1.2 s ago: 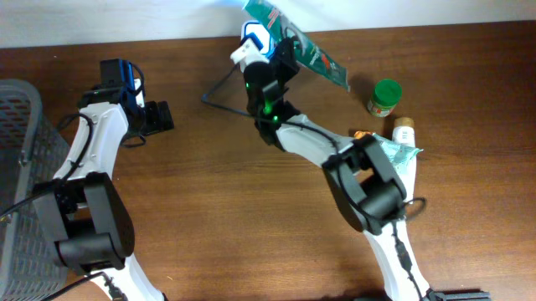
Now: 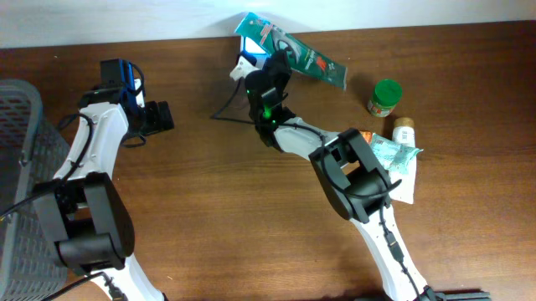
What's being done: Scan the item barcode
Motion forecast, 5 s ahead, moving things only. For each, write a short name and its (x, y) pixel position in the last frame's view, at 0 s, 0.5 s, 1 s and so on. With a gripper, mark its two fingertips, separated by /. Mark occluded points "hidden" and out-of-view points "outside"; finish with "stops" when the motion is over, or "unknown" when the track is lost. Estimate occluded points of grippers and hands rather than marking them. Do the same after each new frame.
green and white flat packet: (292, 50) (317, 42) (378, 114) (383, 133) stops
robot's right gripper: (282, 50)/(282, 50) (320, 53)/(320, 53) (411, 105)/(414, 107) (420, 86)/(459, 108) (417, 188)/(466, 208) (411, 182)/(465, 175) (358, 179)/(403, 156) (359, 187)/(402, 174) stops

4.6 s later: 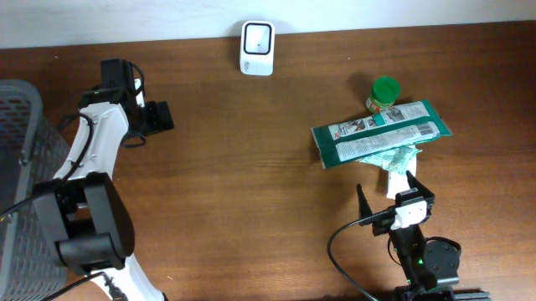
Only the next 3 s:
robot's left gripper: (130, 134)/(168, 123) (123, 118)/(163, 107) (98, 94)/(148, 83) (107, 148)/(162, 146) (128, 193)/(176, 194) stops

